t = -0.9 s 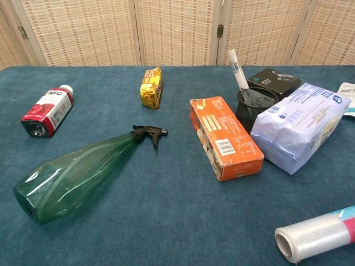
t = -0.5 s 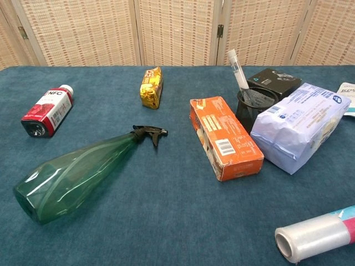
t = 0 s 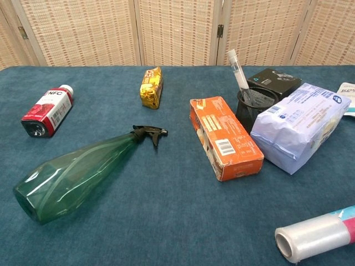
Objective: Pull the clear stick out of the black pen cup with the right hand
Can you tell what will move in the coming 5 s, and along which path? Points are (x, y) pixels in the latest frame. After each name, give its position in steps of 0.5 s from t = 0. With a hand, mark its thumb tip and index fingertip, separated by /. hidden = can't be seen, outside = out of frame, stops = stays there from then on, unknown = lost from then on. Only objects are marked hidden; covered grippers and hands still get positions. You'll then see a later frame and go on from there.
clear tube with white cap: (244, 88) (244, 88) (244, 88) (244, 88) (243, 88) (242, 89) (244, 84) (262, 63) (281, 43) (289, 36) (310, 29)
right robot hand: outside (354, 47)/(349, 33) (291, 64)/(287, 54) (247, 77)/(245, 68) (239, 83)/(239, 71) (236, 83)/(237, 73) (241, 79)/(240, 67) (262, 55)/(263, 41) (289, 28)/(286, 17) (301, 14)/(298, 4) (316, 20)/(313, 7)

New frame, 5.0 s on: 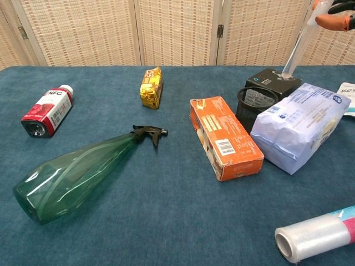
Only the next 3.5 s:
clear tube with white cap: (310, 29) (307, 33) (309, 34) (312, 34) (322, 24) (292, 37) (270, 58) (270, 81)
right robot hand: (316, 20)/(313, 7) (317, 16)/(314, 5) (318, 19)/(315, 7) (321, 19)/(318, 7) (326, 17)/(324, 4) (299, 19)/(300, 7) (271, 51)/(274, 37) (282, 62)/(284, 23)

